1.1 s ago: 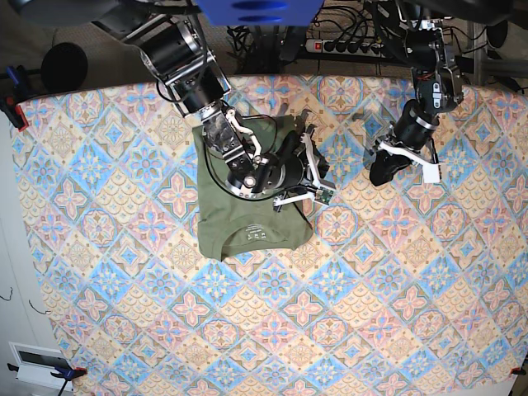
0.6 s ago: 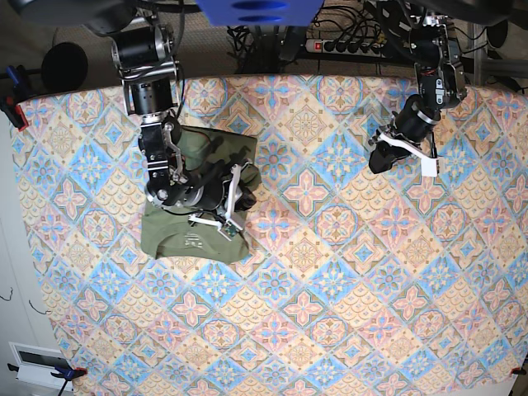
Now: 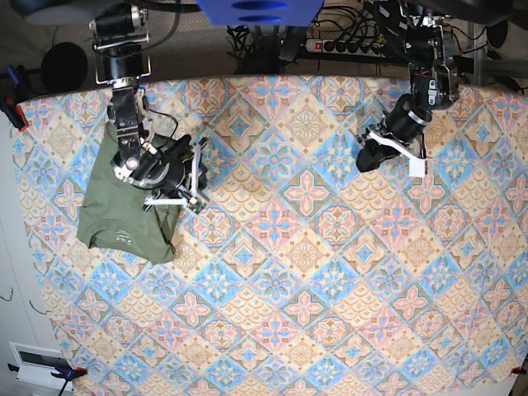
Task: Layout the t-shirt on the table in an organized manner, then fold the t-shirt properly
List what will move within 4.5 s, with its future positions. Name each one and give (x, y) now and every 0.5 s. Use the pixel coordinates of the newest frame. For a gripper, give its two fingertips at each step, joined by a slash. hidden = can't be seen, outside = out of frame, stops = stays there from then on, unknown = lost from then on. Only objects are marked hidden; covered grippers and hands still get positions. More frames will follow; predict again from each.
olive green t-shirt: (134, 196) (134, 196) (131, 197) (124, 196) stops
robot's left gripper: (357, 163)/(356, 163) (356, 169)/(355, 169) (356, 170)/(355, 170) (348, 168)/(348, 168) (349, 169)/(349, 169) (349, 164)/(349, 164) (366, 109)/(366, 108) (377, 42)/(376, 42) (349, 15)/(349, 15) (330, 21)/(329, 21)
robot's right gripper: (196, 181)/(193, 184) (202, 164)/(199, 166) (179, 160)/(176, 162) (158, 157)/(156, 159) (156, 151)/(153, 153) (157, 137)/(155, 139) (138, 82)/(137, 83) (113, 25)/(112, 26) (140, 11)/(139, 11) (170, 15)/(170, 15)

